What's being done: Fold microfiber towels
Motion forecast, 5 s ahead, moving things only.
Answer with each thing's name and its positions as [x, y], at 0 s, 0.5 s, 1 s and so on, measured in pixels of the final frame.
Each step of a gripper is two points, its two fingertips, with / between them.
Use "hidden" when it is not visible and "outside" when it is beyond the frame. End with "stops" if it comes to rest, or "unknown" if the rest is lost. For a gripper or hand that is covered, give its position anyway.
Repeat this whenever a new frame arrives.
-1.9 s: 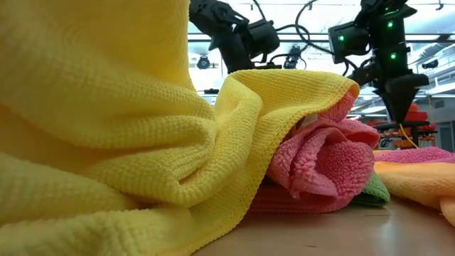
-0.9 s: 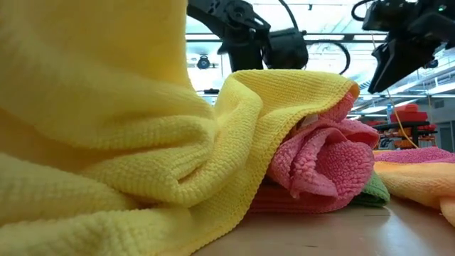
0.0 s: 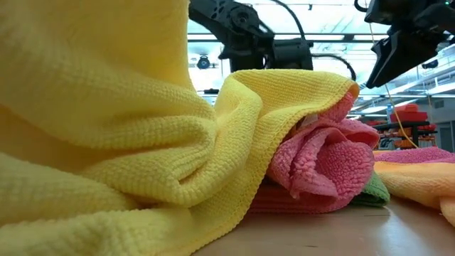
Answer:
orange microfiber towel: [302, 162] [302, 162] [302, 162] [302, 162] [302, 162] [302, 162] [302, 162] [302, 158] [302, 156] [302, 154] [301, 148]
robot's left gripper: [257, 161]/[256, 162] [256, 122]/[255, 122] [265, 118]/[265, 119] [281, 113]/[281, 113] [287, 111]/[287, 111] [283, 111]/[282, 113] [276, 138]/[276, 145] [262, 143]/[264, 150] [260, 143]/[266, 157] [255, 150]/[260, 160] [255, 155]/[255, 156]
robot's right gripper: [376, 85]/[369, 87] [341, 89]/[333, 89] [310, 116]/[304, 109] [296, 121]/[289, 108] [291, 125]/[286, 116] [288, 122]/[288, 121] [300, 118]/[299, 118] [303, 106]/[303, 106] [301, 101]/[301, 101] [300, 98]/[300, 98] [304, 101]/[303, 101]

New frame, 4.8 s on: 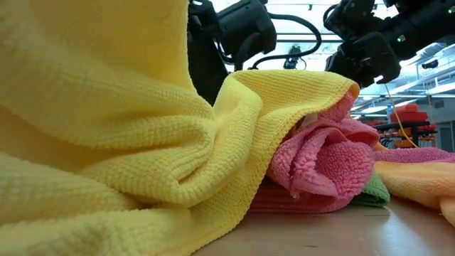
orange microfiber towel: [302, 153] [300, 140] [298, 127] [306, 108] [316, 117] [320, 139] [318, 148] [318, 151] stops
robot's left gripper: [252, 155]/[253, 159] [245, 143]/[244, 144] [242, 108]/[242, 109] [249, 79]/[248, 79] [260, 104]/[259, 104] [268, 111]/[268, 111] [274, 125]/[274, 125] [273, 136]/[273, 140] [274, 123]/[275, 126] [280, 128]/[281, 132] [259, 135]/[258, 139]
robot's right gripper: [301, 98]/[301, 98] [318, 113]/[318, 113] [323, 86]/[322, 87] [370, 78]/[368, 79] [383, 83]/[381, 84] [350, 114]/[350, 114] [350, 132]/[350, 132] [355, 137]/[351, 136] [351, 121]/[347, 119] [362, 124]/[354, 119] [378, 138]/[370, 134]

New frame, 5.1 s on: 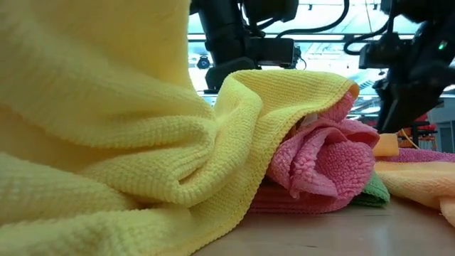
orange microfiber towel: [318, 152] [318, 152] [318, 152] [318, 151] [316, 147] [325, 141] [331, 138] [331, 139] [331, 140] [333, 141] [337, 142]
robot's left gripper: [259, 135]/[258, 139] [255, 136]/[254, 139] [256, 136]/[255, 139] [255, 136]/[255, 139] [259, 136]/[259, 139] [268, 123]/[268, 127] [305, 112]/[306, 115] [311, 133]/[313, 134] [314, 138]/[314, 138] [321, 135]/[321, 135] [320, 136]/[320, 136]
robot's right gripper: [388, 135]/[380, 133] [395, 147]/[382, 139] [385, 155]/[373, 143] [374, 152]/[367, 143] [354, 131]/[352, 128] [348, 108]/[346, 103] [374, 116]/[369, 112] [372, 118]/[367, 114] [371, 118]/[366, 114] [365, 109]/[358, 103] [357, 102]/[349, 97]

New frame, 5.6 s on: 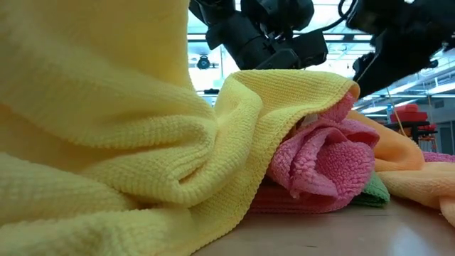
orange microfiber towel: [341, 144] [342, 144] [346, 139] [352, 133] [352, 132] [351, 132] [346, 128] [335, 119] [333, 135] [333, 152] [333, 157]
robot's left gripper: [318, 138]/[318, 138] [320, 136]/[320, 136] [315, 116]/[316, 116] [341, 97]/[344, 103] [318, 132]/[317, 136] [304, 140]/[302, 143] [287, 123]/[287, 124] [269, 88]/[268, 88] [272, 108]/[272, 109] [272, 142]/[271, 142] [276, 146]/[276, 146]
robot's right gripper: [351, 100]/[341, 106] [340, 127]/[333, 129] [346, 105]/[346, 105] [354, 94]/[354, 94] [358, 96]/[358, 96] [364, 95]/[363, 95] [356, 92]/[355, 92] [361, 70]/[359, 71] [359, 104]/[358, 104] [354, 134]/[353, 134] [357, 142]/[353, 139]

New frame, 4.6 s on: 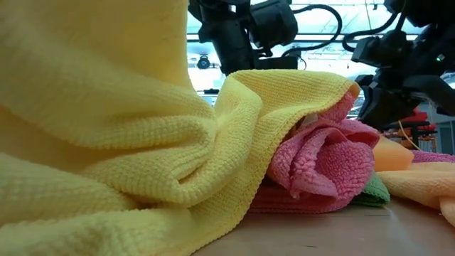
orange microfiber towel: [333, 155] [333, 157] [333, 159] [333, 160] [332, 160] [328, 159] [326, 159] [320, 151] [332, 106] [339, 80] hidden
robot's left gripper: [273, 145]/[273, 145] [275, 148]/[276, 149] [282, 135]/[282, 140] [284, 139]/[284, 142] [282, 140]/[281, 143] [281, 140]/[281, 143] [281, 136]/[281, 139] [283, 87]/[283, 87] [275, 75]/[273, 78] [241, 32]/[235, 29] [224, 56]/[219, 56]
robot's right gripper: [355, 135]/[354, 135] [359, 145]/[354, 141] [375, 143]/[366, 137] [418, 151]/[392, 140] [392, 169]/[374, 152] [376, 157]/[369, 150] [370, 156]/[366, 151] [354, 143]/[354, 143] [345, 58]/[345, 58] [339, 15]/[339, 15] [319, 69]/[319, 69]

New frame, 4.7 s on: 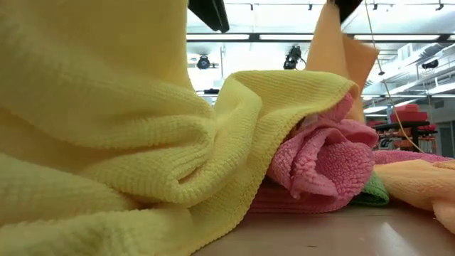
robot's left gripper: [229, 35]/[223, 33] [215, 74]/[210, 75] [211, 80]/[206, 81] [211, 79]/[208, 80] [196, 83]/[192, 84] [196, 84]/[192, 85] [196, 84]/[192, 85] [195, 84]/[192, 85] [196, 84]/[192, 85] [197, 84]/[194, 84] [217, 78]/[215, 78]
robot's right gripper: [329, 36]/[329, 36] [312, 94]/[312, 94] [309, 136]/[308, 136] [325, 121]/[317, 119] [348, 154]/[338, 150] [349, 156]/[335, 147] [343, 158]/[330, 150] [341, 162]/[334, 157] [333, 148]/[333, 148] [352, 150]/[352, 150] [360, 165]/[354, 162]

